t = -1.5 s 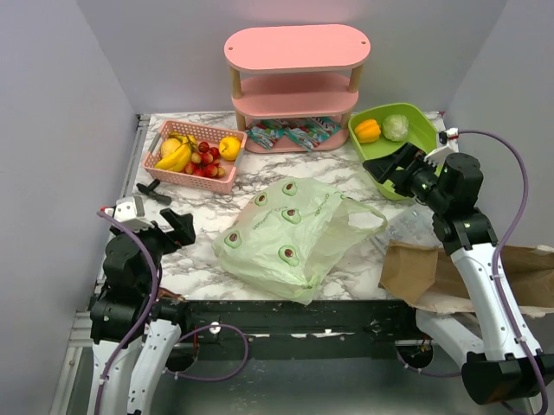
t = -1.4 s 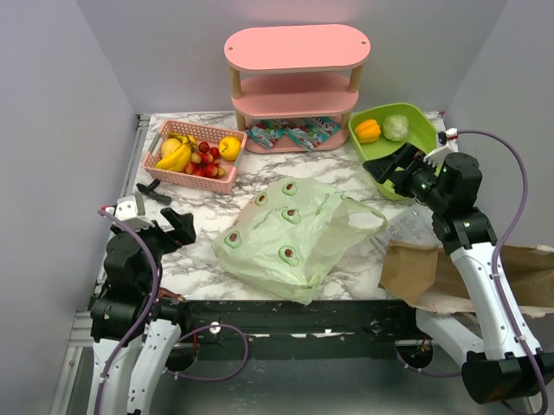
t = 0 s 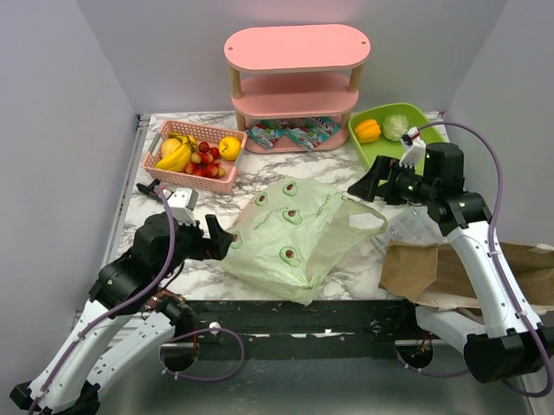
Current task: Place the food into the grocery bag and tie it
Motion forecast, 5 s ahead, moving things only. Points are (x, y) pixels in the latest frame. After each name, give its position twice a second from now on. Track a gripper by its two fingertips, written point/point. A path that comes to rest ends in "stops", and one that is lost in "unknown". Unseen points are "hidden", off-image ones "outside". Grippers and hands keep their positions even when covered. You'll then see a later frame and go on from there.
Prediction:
green avocado-print plastic bag: (293, 236) (294, 237) (296, 237) (296, 238) (294, 238) (292, 238) (298, 226) (306, 211) (312, 200) stops
robot's left gripper: (205, 232)/(232, 236) (229, 259)/(254, 267) (245, 261)/(260, 265) (254, 247)/(254, 247) (201, 252)/(234, 248) (207, 255)/(229, 246) (228, 237)/(228, 237) (260, 175)/(260, 175) (269, 145)/(296, 144) (249, 207)/(277, 214) (255, 219)/(277, 219)
robot's right gripper: (350, 189)/(372, 192) (332, 204)/(356, 204) (333, 206)/(356, 206) (335, 211)/(354, 210) (336, 212)/(355, 212) (336, 215)/(356, 215) (338, 216)/(356, 216) (338, 225)/(354, 228) (338, 226)/(353, 231) stops

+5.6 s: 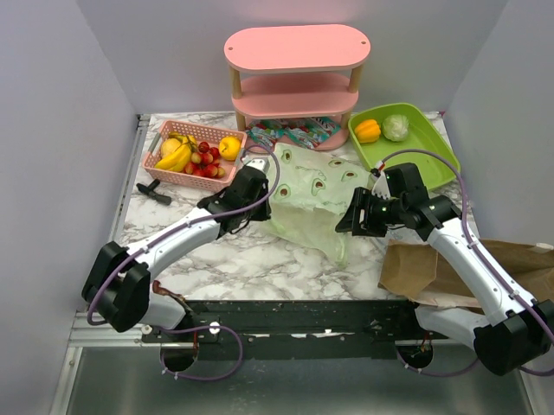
green avocado-print plastic bag: (313, 198) (314, 201) (314, 204) (306, 207) (311, 212) (323, 223) (325, 224) stops
robot's left gripper: (267, 209)/(269, 209) (265, 204)/(265, 204) (273, 214)/(273, 214) (261, 218)/(261, 218) (236, 201)/(236, 201) (210, 197)/(222, 192) (189, 184)/(210, 172) (182, 156)/(203, 146) (183, 150)/(200, 142) (185, 150)/(199, 144) (189, 148)/(196, 145)
robot's right gripper: (337, 228)/(352, 233) (337, 229)/(353, 233) (347, 239)/(347, 239) (354, 224)/(354, 224) (363, 213)/(363, 214) (379, 212)/(379, 212) (369, 212)/(369, 213) (358, 212)/(383, 218) (368, 210)/(399, 218) stops

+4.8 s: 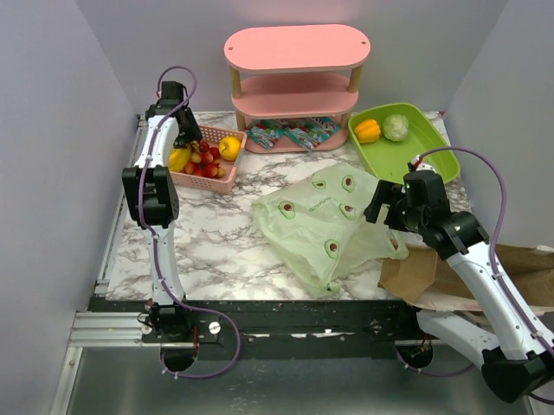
bunch of red grapes: (205, 161) (207, 162) (205, 147) (217, 156) (235, 188) (261, 223) (293, 251) (326, 254) (359, 256) (355, 251) (341, 244)
yellow lemon: (229, 148) (229, 149) (229, 152) hidden hidden hidden (219, 163) stops
robot's left gripper: (186, 146)/(196, 142) (194, 149)/(194, 149) (195, 135)/(195, 134) (205, 129)/(206, 129) (236, 156)/(236, 156) (254, 193)/(254, 193) (302, 223)/(303, 223) (357, 241)/(358, 241) (368, 233)/(368, 234) (364, 220)/(364, 221) (319, 195)/(319, 195)
robot's right gripper: (368, 211)/(399, 218) (368, 211)/(399, 218) (371, 204)/(403, 210) (362, 212)/(391, 219) (349, 230)/(370, 237) (348, 226)/(356, 229) (350, 214)/(350, 214) (352, 201)/(352, 202) (352, 200)/(352, 200) (351, 201)/(351, 201) (348, 203)/(348, 203)

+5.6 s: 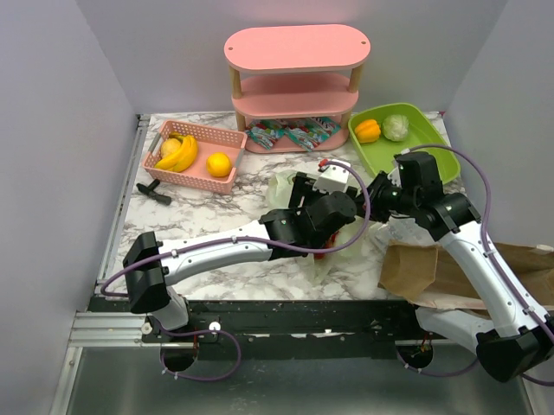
green avocado-print plastic bag: (321, 221) (322, 224) (324, 226) (328, 229) (329, 230) (328, 230) (327, 230) (326, 230) (324, 229) stops
bunch of red grapes: (325, 236) (322, 237) (322, 238) (319, 242) (318, 243) (318, 244) (318, 245) hidden (312, 241) (309, 242) (307, 243)
robot's left gripper: (306, 189)/(337, 198) (288, 211)/(318, 221) (270, 216)/(302, 225) (250, 213)/(282, 220) (242, 223)/(272, 230) (242, 225)/(272, 231) (242, 227)/(272, 234) (244, 228)/(274, 234) (244, 237)/(268, 244) (266, 262)/(284, 275) (260, 261)/(277, 272)
robot's right gripper: (345, 208)/(345, 208) (337, 205)/(349, 215) (331, 205)/(346, 209) (317, 248)/(330, 244) (301, 258)/(319, 250) (307, 254)/(325, 247) (300, 254)/(316, 248) (292, 256)/(299, 252) (276, 234)/(277, 234) (270, 246)/(270, 246) (259, 243)/(281, 237)

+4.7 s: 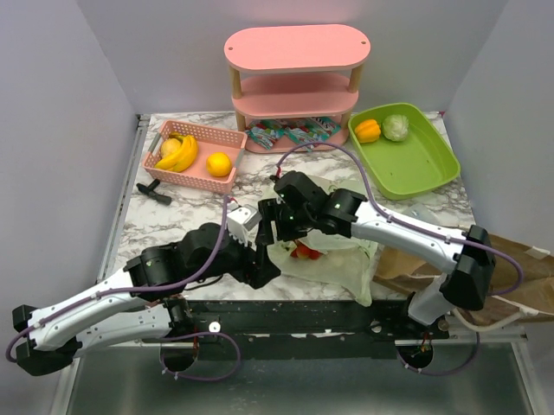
green avocado-print plastic bag: (323, 233) (322, 232) (321, 231) (321, 231) (320, 231) (315, 232) (308, 233) (307, 233) (308, 233) (308, 233) (298, 237)
robot's left gripper: (261, 258)/(280, 271) (258, 263)/(275, 273) (258, 261)/(275, 271) (258, 261)/(276, 271) (259, 260)/(276, 270) (246, 255)/(263, 265) (231, 260)/(248, 266) (235, 262)/(252, 261) (244, 253)/(254, 251) (250, 252)/(250, 252) (232, 262)/(232, 262)
robot's right gripper: (257, 243)/(277, 238) (271, 259)/(292, 249) (277, 270)/(295, 256) (270, 268)/(287, 253) (264, 271)/(277, 261) (246, 262)/(254, 256) (228, 246)/(233, 245) (228, 244)/(231, 244) (228, 244)/(230, 244) (229, 243)/(232, 244) (234, 241)/(254, 242)

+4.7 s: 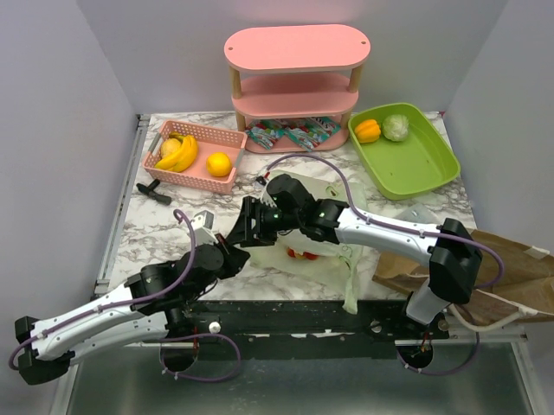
green avocado-print plastic bag: (308, 233) (292, 239) (282, 243) (278, 245) (274, 246) (274, 245) (272, 242) stops
bunch of red grapes: (303, 244) hidden hidden hidden hidden (272, 259) (271, 257) (268, 257) stops
robot's left gripper: (247, 253)/(247, 253) (224, 270)/(224, 270) (210, 272)/(210, 272) (202, 269)/(202, 269) (200, 268)/(200, 268) (202, 261)/(202, 260) (195, 237)/(198, 237) (154, 222)/(190, 218) (164, 171)/(199, 171) (169, 141)/(197, 140) (171, 135)/(192, 133)
robot's right gripper: (226, 243)/(240, 246) (244, 238)/(265, 239) (257, 244)/(285, 241) (255, 273)/(281, 251) (265, 260)/(275, 251) (278, 243)/(278, 243) (292, 219)/(292, 219) (284, 227)/(284, 227) (280, 231)/(280, 230) (276, 239)/(276, 239) (268, 242)/(268, 242)

